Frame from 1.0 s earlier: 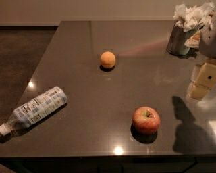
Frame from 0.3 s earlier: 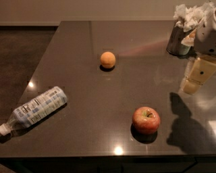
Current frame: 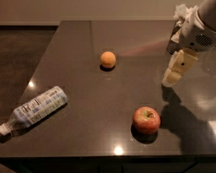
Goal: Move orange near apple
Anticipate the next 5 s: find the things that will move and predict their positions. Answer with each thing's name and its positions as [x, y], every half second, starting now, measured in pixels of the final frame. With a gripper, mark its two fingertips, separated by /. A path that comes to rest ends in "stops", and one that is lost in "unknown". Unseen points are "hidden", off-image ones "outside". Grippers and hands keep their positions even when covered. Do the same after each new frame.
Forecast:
orange: [108, 60] [108, 60] [108, 60] [108, 60] [108, 60] [108, 60] [109, 59] [117, 58] [127, 61] [135, 64] [143, 67]
robot gripper: [166, 84]/[172, 39] [143, 71]/[157, 35] [122, 66]/[139, 38] [115, 67]/[131, 41] [108, 67]/[123, 44] [103, 67]/[115, 47] [105, 64]/[109, 51] [113, 64]/[116, 50] [123, 69]/[124, 51] [133, 72]/[130, 55] [144, 75]/[136, 58]

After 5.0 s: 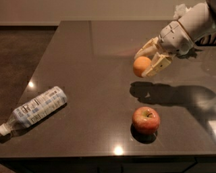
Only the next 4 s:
orange: [143, 67] [146, 70] [150, 73] [154, 79] [160, 90] [159, 93] [158, 96] [155, 98] [152, 96]
robot gripper: [144, 75]/[136, 58] [148, 79]/[139, 61] [153, 82]/[142, 64] [158, 88]/[146, 70] [164, 100]/[151, 80] [164, 103]/[150, 84] [162, 105]/[148, 87] [160, 108]/[146, 89] [157, 107]/[143, 88]

